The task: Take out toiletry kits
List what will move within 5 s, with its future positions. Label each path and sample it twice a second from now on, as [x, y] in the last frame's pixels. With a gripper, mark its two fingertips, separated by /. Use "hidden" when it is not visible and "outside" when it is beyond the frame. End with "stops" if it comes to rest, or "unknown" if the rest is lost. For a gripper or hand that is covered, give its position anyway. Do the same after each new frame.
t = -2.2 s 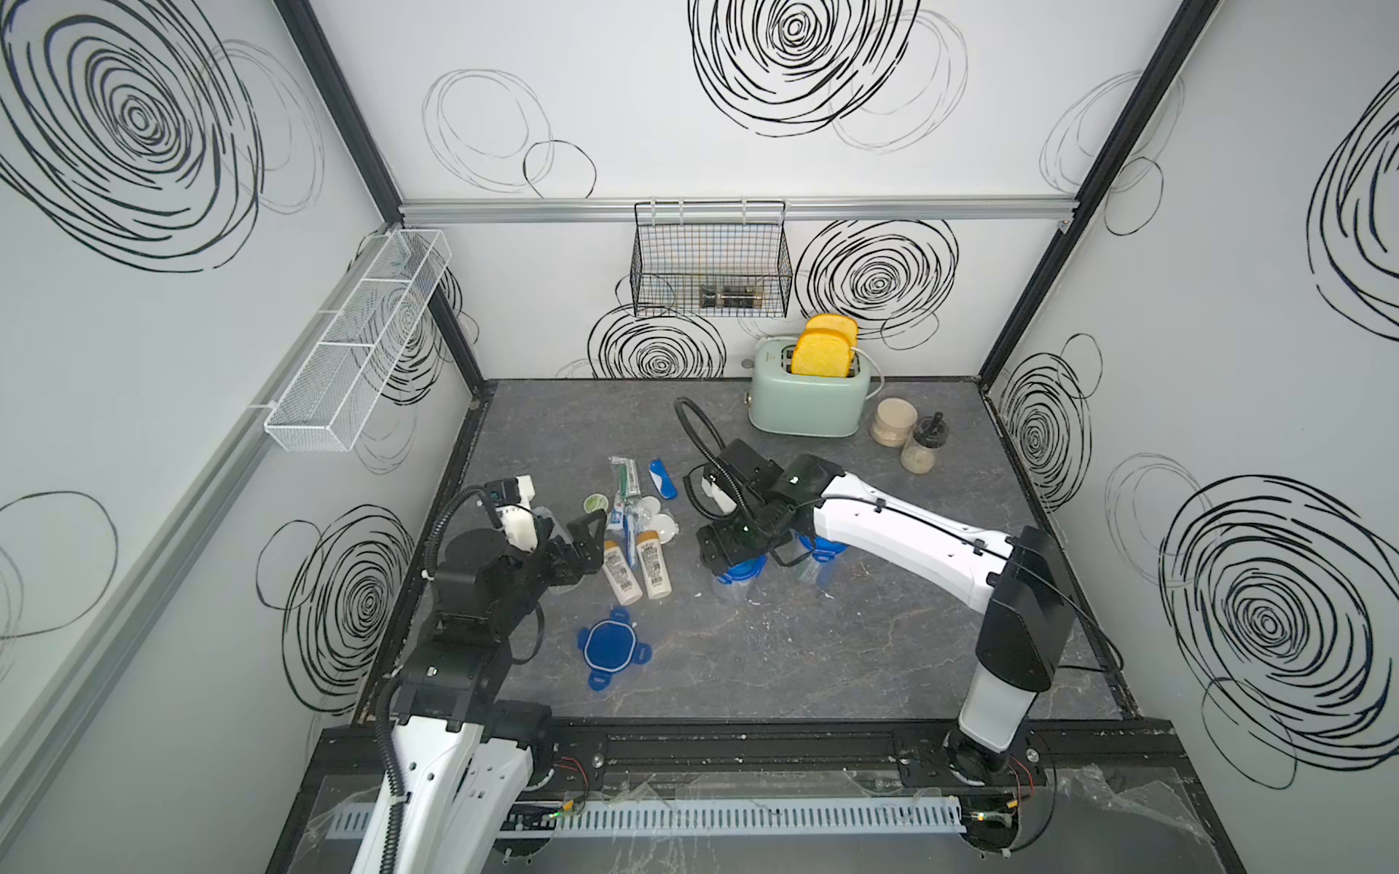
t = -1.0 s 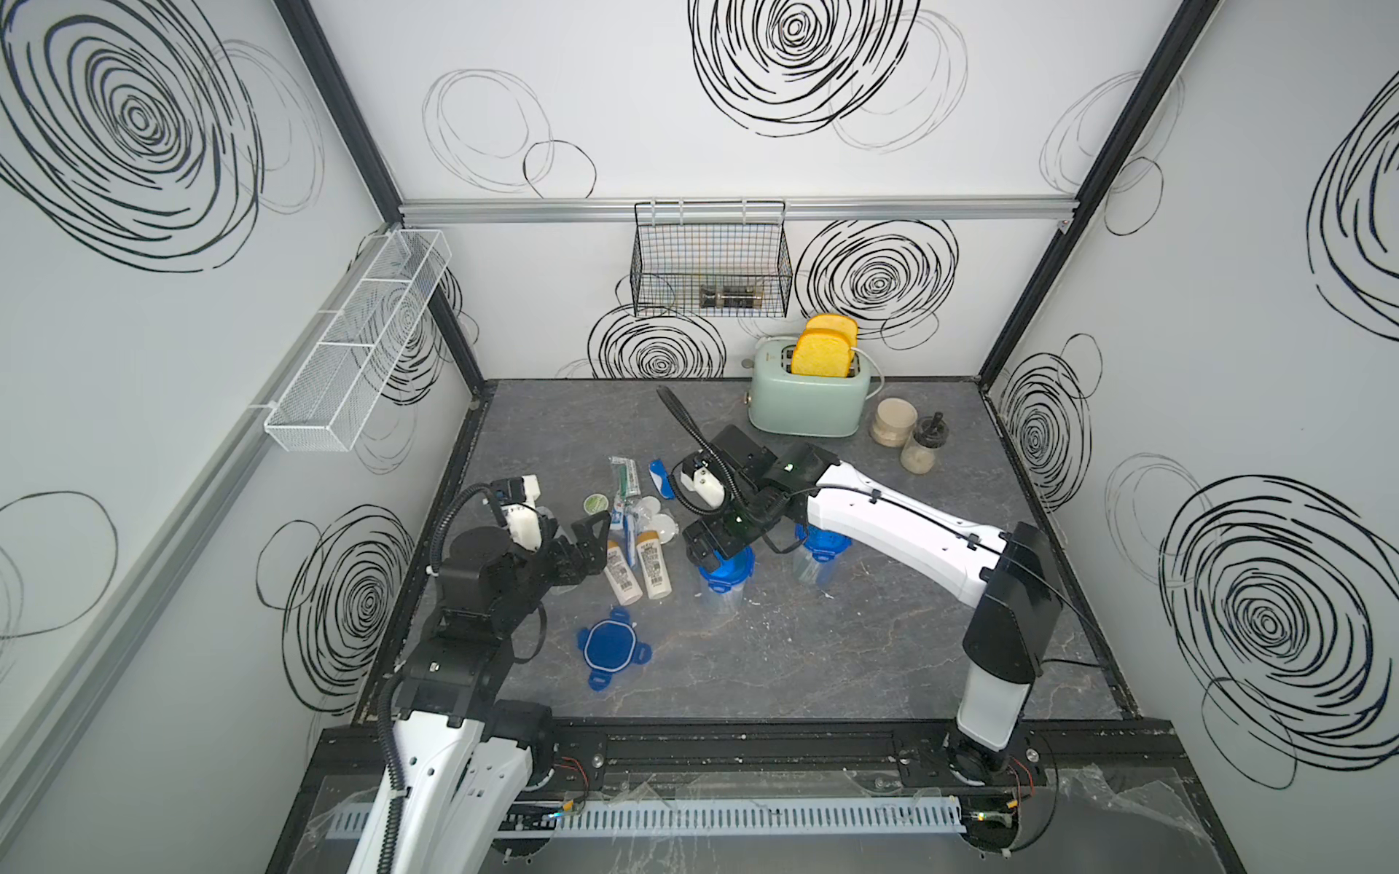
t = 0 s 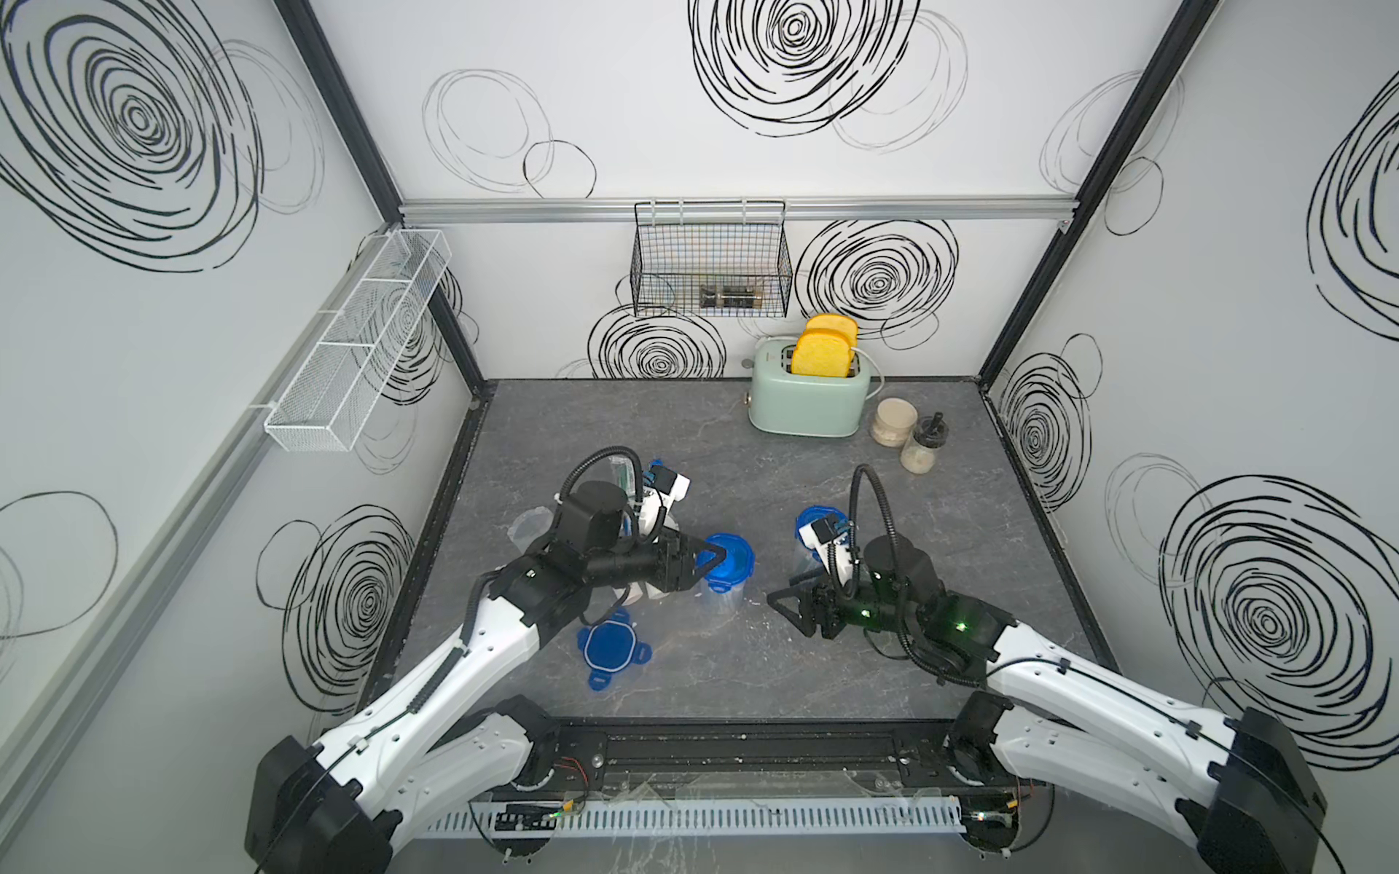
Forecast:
robot's left gripper: [704, 545]/[725, 555] [702, 539]/[723, 548] [699, 538]/[721, 547] [719, 552]/[734, 558] [744, 564]/[747, 564] stops
robot's right gripper: [768, 600]/[790, 584] [743, 586]/[768, 573] [750, 573]/[777, 563] [758, 582]/[784, 569] [764, 600]/[786, 584] [738, 629]/[756, 609] [724, 618]/[741, 602] [718, 606]/[735, 595] [712, 602]/[726, 594] [708, 609]/[720, 599] [705, 610]/[714, 596]

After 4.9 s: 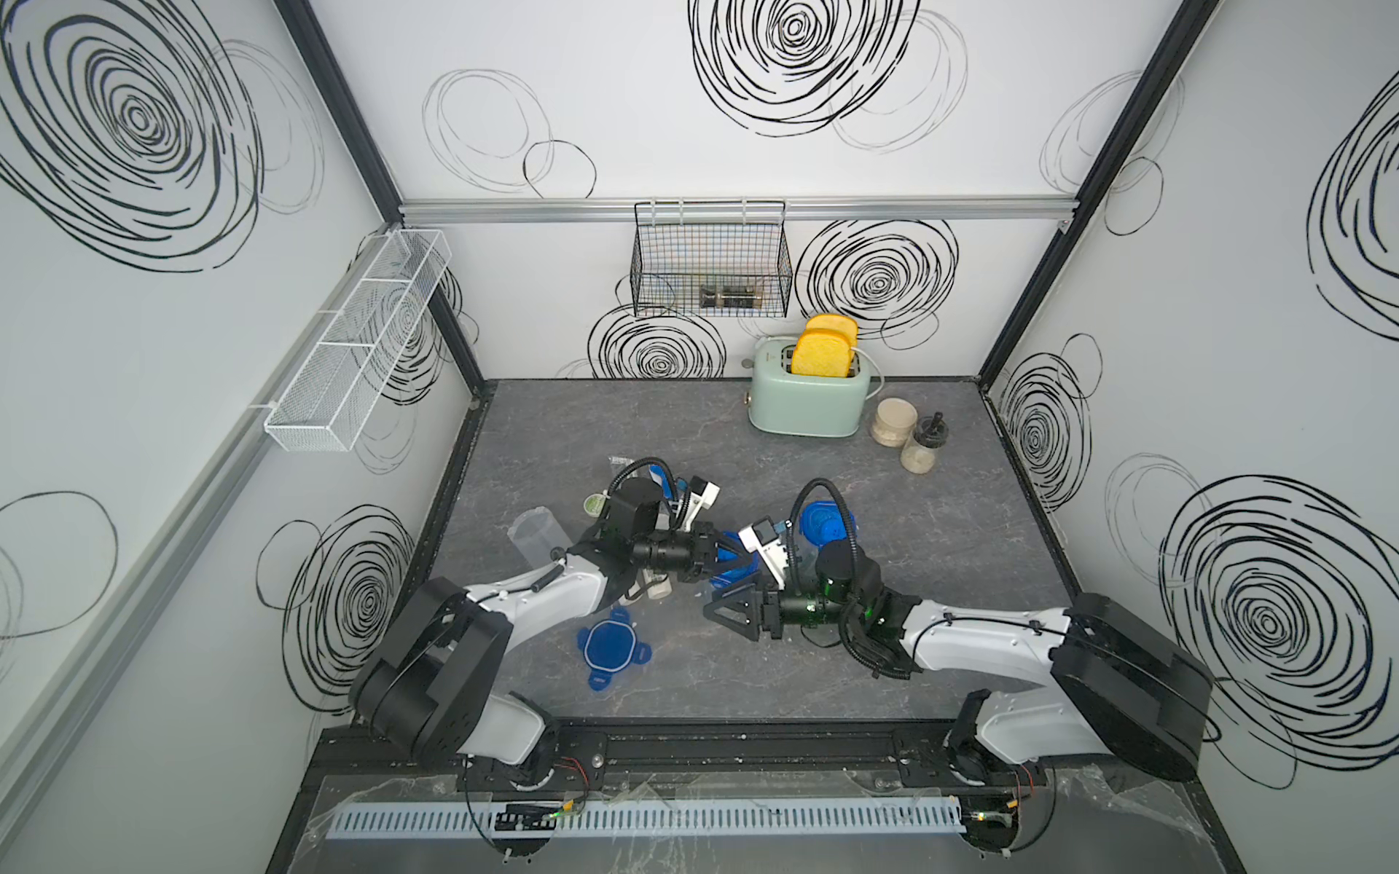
robot's left gripper: [751, 559]/[752, 559] [751, 559]/[752, 558] [750, 556]/[751, 556] [750, 554]/[750, 554] [751, 553]/[752, 553] [753, 550]/[754, 549] [709, 525]/[730, 517] [698, 560]/[714, 555] [706, 556]/[721, 552] [696, 544]/[716, 540] [748, 549]/[757, 547]
robot's right gripper: [704, 611]/[713, 597] [717, 611]/[731, 602] [712, 595]/[727, 587] [710, 596]/[723, 586] [710, 609]/[718, 592] [723, 610]/[731, 589] [760, 562]/[774, 544] [742, 571]/[757, 557] [732, 605]/[746, 587] [730, 620]/[743, 597] [760, 605]/[773, 586]

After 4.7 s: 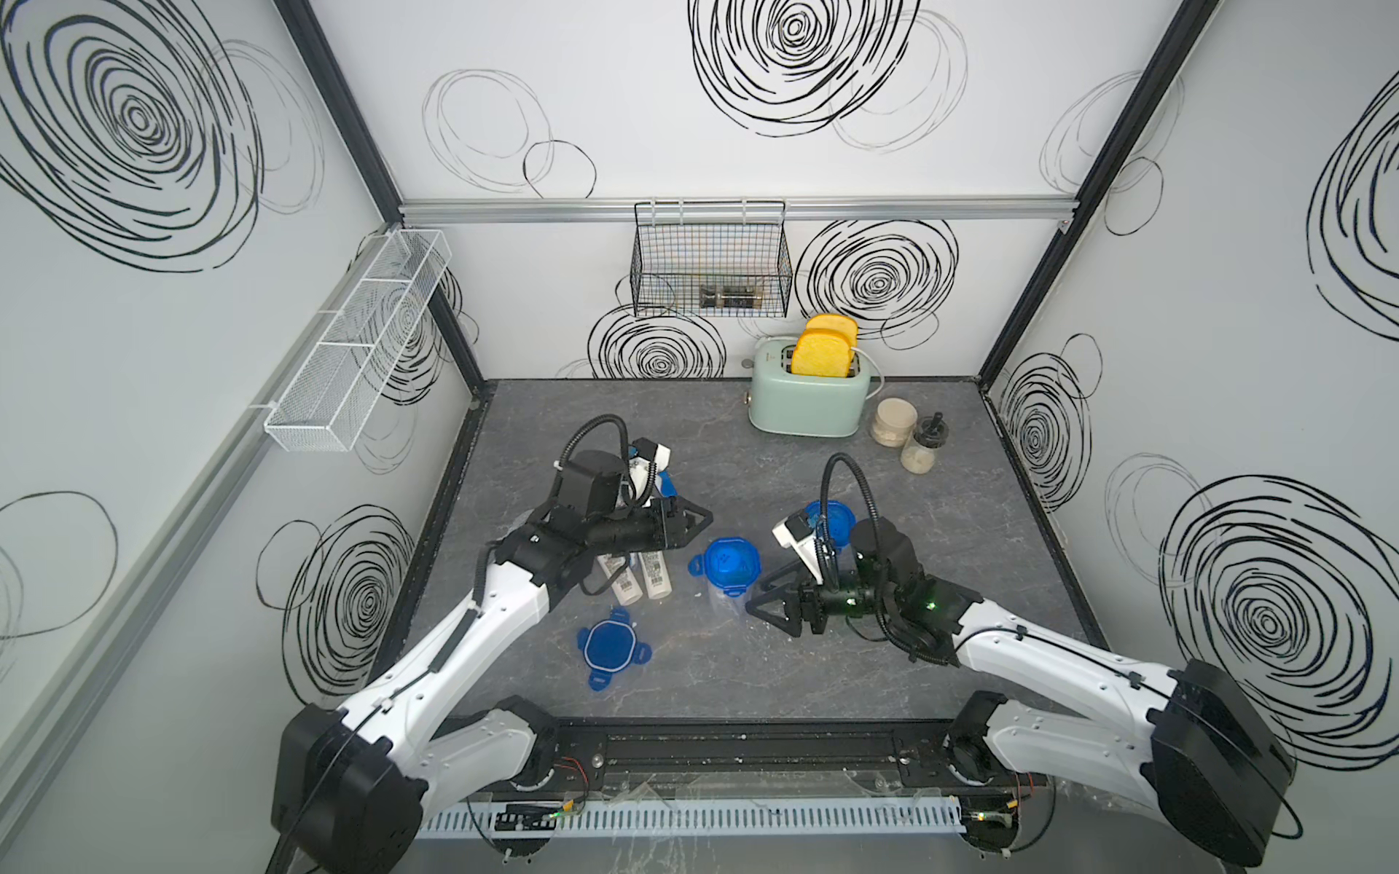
robot's left gripper: [695, 522]/[712, 519] [757, 561]/[764, 559] [750, 561]/[755, 559] stops
robot's right gripper: [746, 608]/[759, 586] [763, 610]/[775, 591] [743, 622]/[754, 605] [731, 609]/[744, 596] [725, 612]/[738, 599] [719, 612]/[732, 600] [718, 609]/[731, 598] [719, 606]/[735, 600] [712, 600]/[725, 599] [708, 612]/[720, 603] [703, 635]/[707, 610]

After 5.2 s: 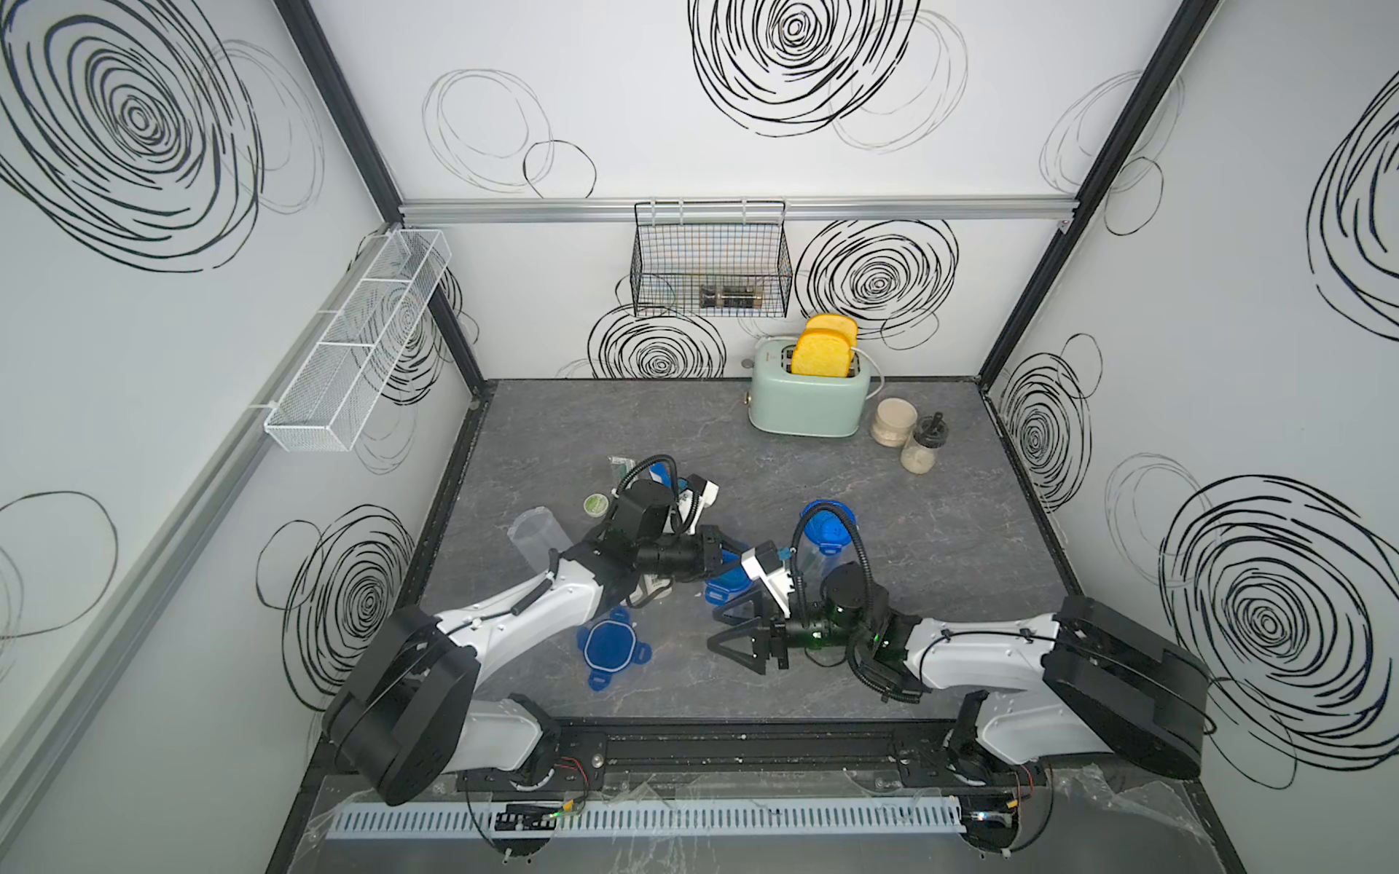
robot's left gripper: [748, 557]/[751, 556] [711, 528]/[729, 527] [701, 574]/[721, 572] [701, 573]/[720, 572] [697, 564]/[716, 563] [697, 564]/[713, 563] [696, 561]/[711, 560] [678, 535]/[699, 534] [736, 565]/[747, 565] stops
robot's right gripper: [708, 643]/[713, 614] [743, 604]/[755, 580] [745, 587]/[762, 568] [736, 610]/[750, 586] [738, 624]/[753, 597] [740, 592]/[758, 568] [723, 629]/[737, 601] [734, 621]/[749, 592] [760, 618]/[772, 590] [732, 635]/[745, 614] [723, 622]/[737, 605]

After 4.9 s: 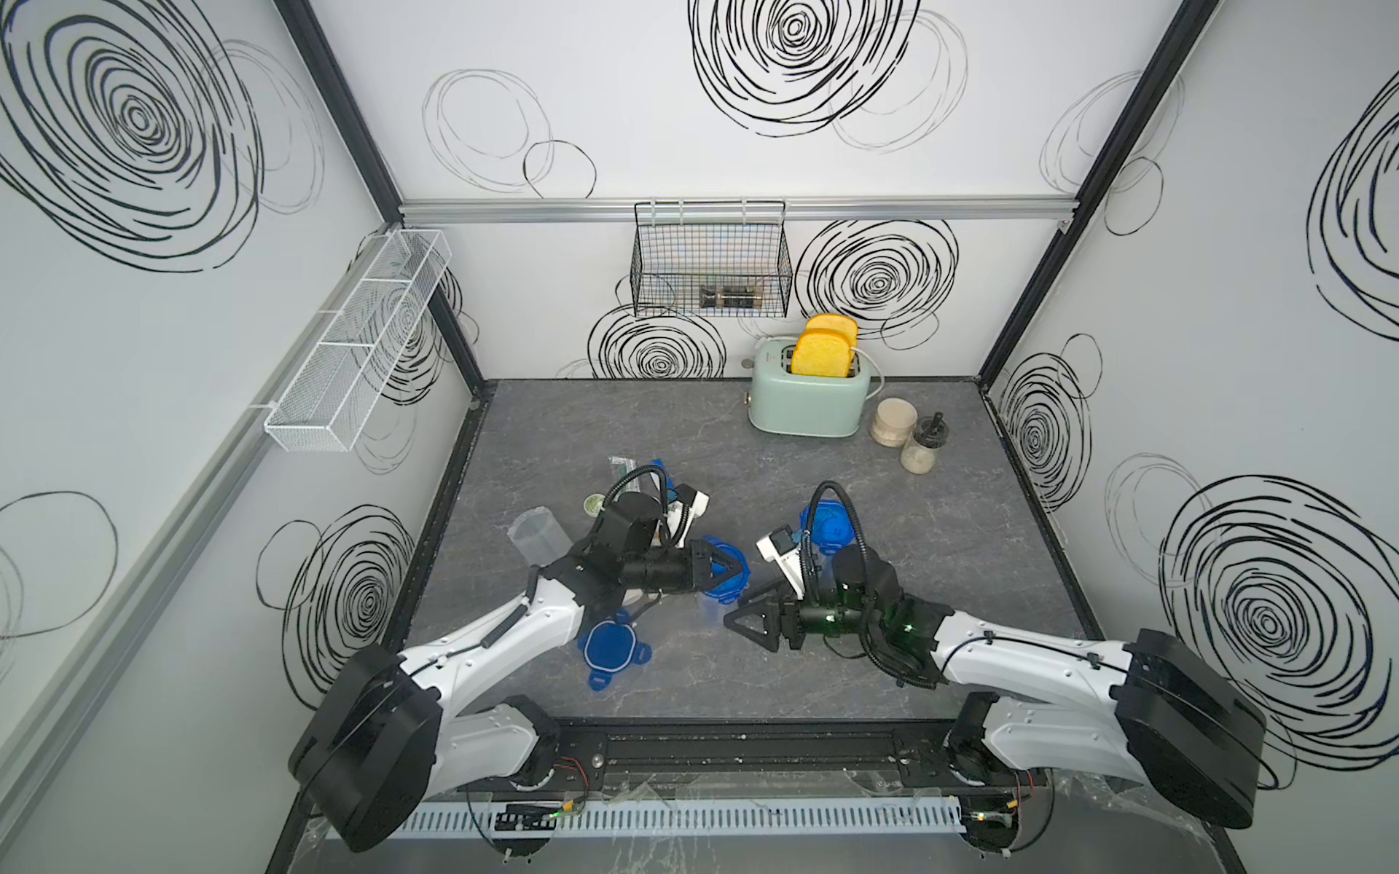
robot's left gripper: [735, 568]/[740, 567] [735, 568]/[740, 567] [737, 568]/[741, 567] [737, 568]/[741, 567] [738, 566]/[741, 566] [723, 554]/[744, 553] [677, 580]/[706, 573] [694, 575]/[708, 571] [696, 566]/[702, 565] [702, 562]/[705, 561] [728, 566]/[730, 566]
robot's right gripper: [724, 622]/[738, 604] [719, 619]/[733, 603] [715, 621]/[727, 604] [713, 629]/[722, 610] [712, 647]/[711, 621] [732, 636]/[731, 603] [744, 624]/[745, 592] stops

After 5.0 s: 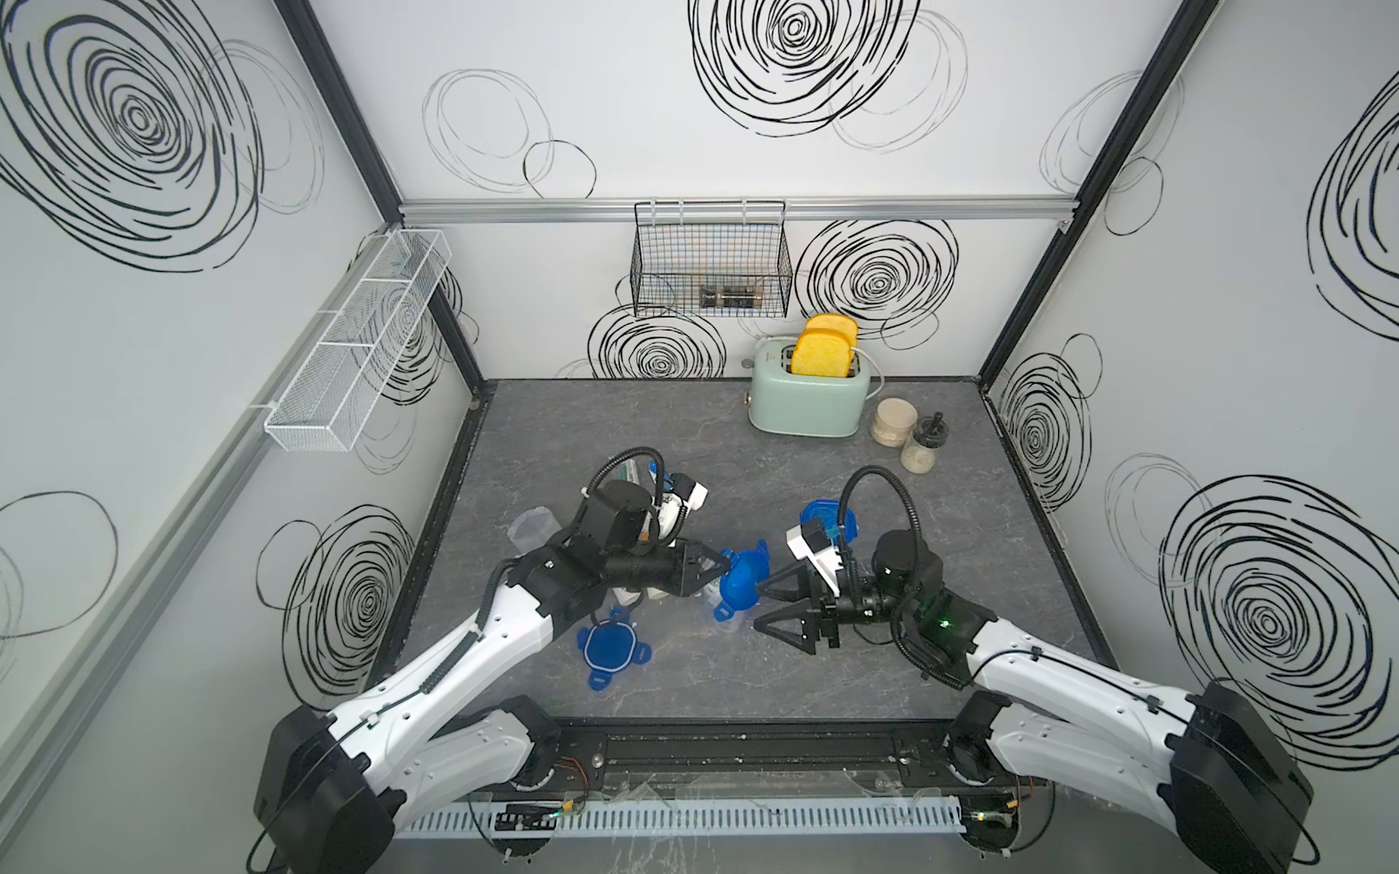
blue clip lid: [741, 577] [761, 640] hidden [717, 662] stops
robot's left gripper: [728, 566]/[730, 566] [755, 624]/[758, 626] [743, 662]/[746, 665] [739, 658]/[752, 675] [743, 644]/[771, 676] [626, 544]/[669, 552] stops
robot's right gripper: [755, 624]/[756, 589] [791, 600]/[796, 565] [818, 580]/[831, 555] [820, 583]/[832, 557] [817, 591]/[828, 564] [770, 656]/[788, 609] [745, 645]/[773, 598] [712, 623]/[743, 580] [709, 616]/[740, 575] [709, 608]/[732, 576] [701, 596]/[722, 572]

